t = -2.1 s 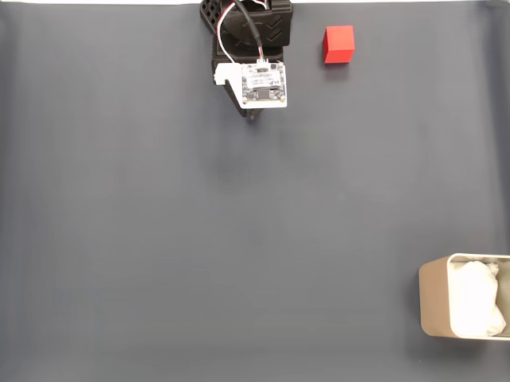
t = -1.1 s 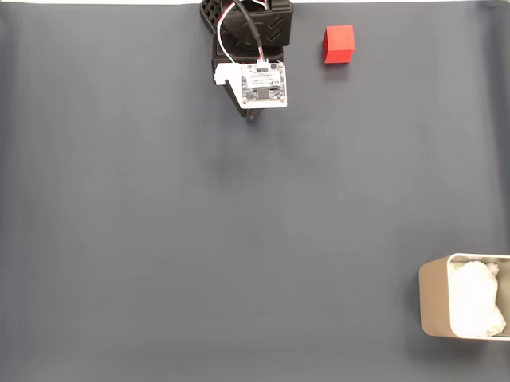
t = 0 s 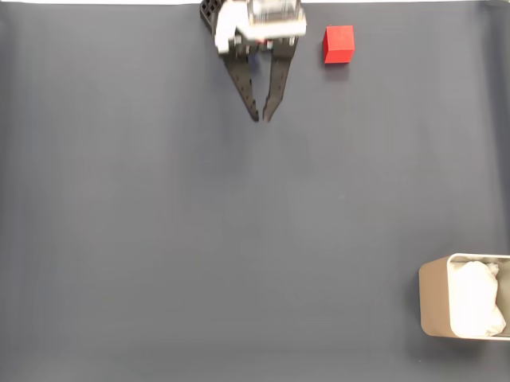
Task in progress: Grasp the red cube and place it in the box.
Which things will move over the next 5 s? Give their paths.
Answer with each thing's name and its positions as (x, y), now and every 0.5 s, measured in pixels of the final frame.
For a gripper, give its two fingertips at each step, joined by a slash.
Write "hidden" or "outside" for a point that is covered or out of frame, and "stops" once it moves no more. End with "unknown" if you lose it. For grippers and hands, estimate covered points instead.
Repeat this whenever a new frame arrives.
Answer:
black gripper: (257, 121)/(266, 121) (258, 92)/(268, 92) (252, 108)/(263, 111) (252, 127)/(264, 129) (276, 138)/(287, 138) (318, 122)/(329, 119) (362, 97)/(371, 92) (396, 65)/(404, 57) (409, 45)/(416, 35) outside outside

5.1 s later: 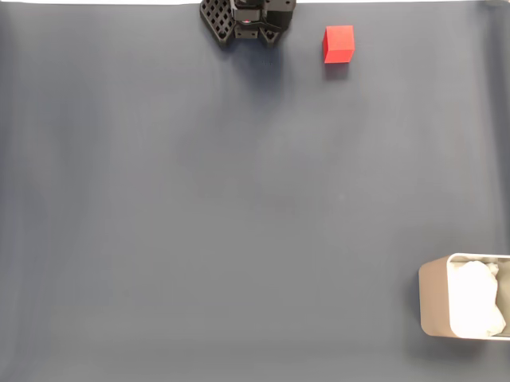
black gripper: outside (358, 12)/(359, 0) (354, 24)/(354, 0) (348, 39)/(348, 3) (343, 50)/(343, 8) (340, 63)/(339, 15) (340, 71)/(339, 21) (339, 72)/(338, 24) (341, 69)/(339, 27) (342, 64)/(340, 29) (344, 60)/(341, 29)

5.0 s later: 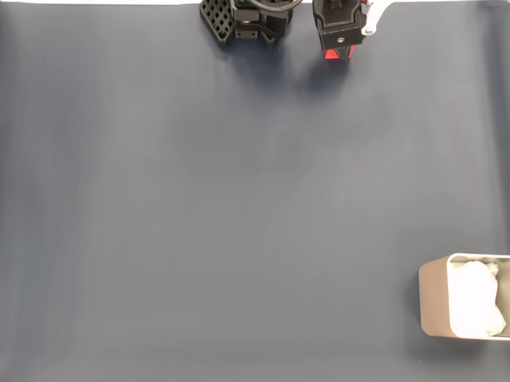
red cube: (339, 41) (339, 45) (345, 44) (366, 39) (405, 51) (446, 79) (477, 136) (495, 195) (502, 231) (505, 254) (508, 278)
black gripper: (344, 60)/(341, 29) (344, 65)/(341, 34) (349, 64)/(347, 33) (370, 60)/(368, 28) (409, 73)/(411, 40) (445, 103)/(457, 69) (470, 161)/(492, 128) (486, 219)/(507, 188) (492, 254)/(508, 224) (496, 277)/(508, 247) (500, 300)/(508, 270)

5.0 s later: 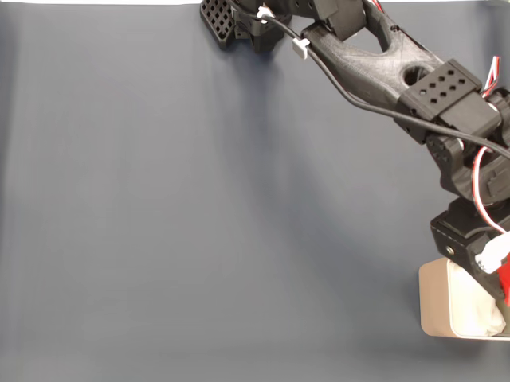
red cube: (508, 278) (501, 293) (498, 298) (496, 301) (489, 299) (466, 289) stops
black gripper: (500, 300)/(508, 270) (492, 315)/(508, 286) (487, 322)/(508, 293) (485, 323)/(508, 295) (483, 324)/(508, 293) (485, 323)/(508, 278) (485, 323)/(508, 275) (485, 323)/(508, 276) (441, 325)/(467, 289) (241, 332)/(254, 332) (241, 234)/(251, 235)

